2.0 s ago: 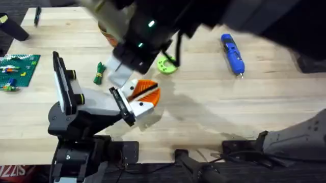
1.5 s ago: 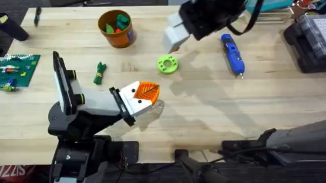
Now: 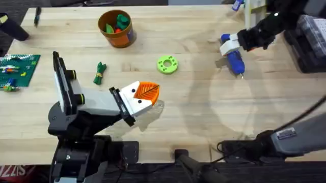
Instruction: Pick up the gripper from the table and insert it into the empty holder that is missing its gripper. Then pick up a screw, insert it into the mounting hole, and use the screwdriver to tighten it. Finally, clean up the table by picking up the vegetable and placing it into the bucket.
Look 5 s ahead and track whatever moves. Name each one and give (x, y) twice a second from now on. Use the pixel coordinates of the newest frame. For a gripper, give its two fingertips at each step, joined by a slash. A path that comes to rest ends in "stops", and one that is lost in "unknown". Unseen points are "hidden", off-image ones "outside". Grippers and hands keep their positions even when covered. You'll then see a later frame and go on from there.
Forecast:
blue electric screwdriver: (233, 55) (233, 55) (233, 55) (232, 56) (231, 60) (230, 64) (220, 60) (197, 42) (147, 36) (120, 38) (110, 40)
right gripper: (226, 56)/(250, 50) (224, 55)/(247, 50) (223, 54)/(244, 49) (222, 53)/(241, 49) (221, 54)/(238, 51) (220, 55)/(236, 53) (210, 49)/(225, 45) (187, 31)/(201, 22) (132, 32)/(149, 13) (106, 38)/(122, 14) (99, 44)/(113, 18)

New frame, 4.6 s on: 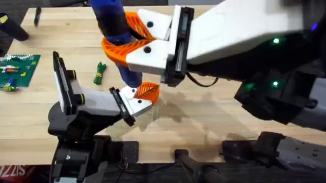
blue electric screwdriver: (116, 39) (108, 42) (103, 45) (105, 46) (106, 47) (114, 24) (158, 19) (196, 18) (202, 35) (202, 39) (201, 41)
right gripper: (102, 39)/(118, 14) (97, 46)/(111, 19) (92, 51)/(105, 23) (94, 52)/(106, 24) (96, 53)/(107, 26) (95, 24)/(115, 1) (144, 22)/(157, 2) (188, 25)/(195, 11) (197, 41)/(197, 31) (195, 45)/(196, 33) (189, 50)/(194, 29)

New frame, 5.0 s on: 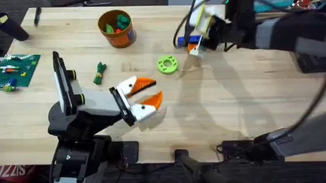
green toy vegetable bundle: (100, 73) (100, 73) (100, 73) (100, 73) (100, 73) (100, 73) (100, 73) (98, 73) (95, 61) (93, 30) (93, 6)
left gripper: (156, 82)/(162, 91) (145, 71)/(162, 88) (119, 78)/(138, 79) (98, 68)/(119, 66) (80, 63)/(109, 65) (79, 71)/(110, 73) (87, 76)/(114, 77) (90, 75)/(107, 76) (92, 62)/(97, 62) (90, 30)/(96, 30) (89, 5)/(94, 5)
right gripper: (189, 50)/(194, 29) (200, 37)/(203, 27) (208, 42)/(210, 36) (212, 44)/(213, 39) stops

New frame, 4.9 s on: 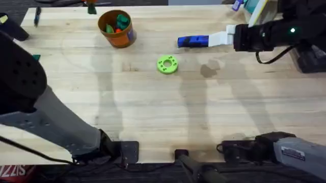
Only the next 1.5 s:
green toy vegetable bundle: (92, 5) (100, 13) (108, 21) (113, 26)
right gripper: (212, 44)/(213, 40) (215, 46)/(216, 41) (217, 47)/(219, 42) (219, 48)/(220, 43)

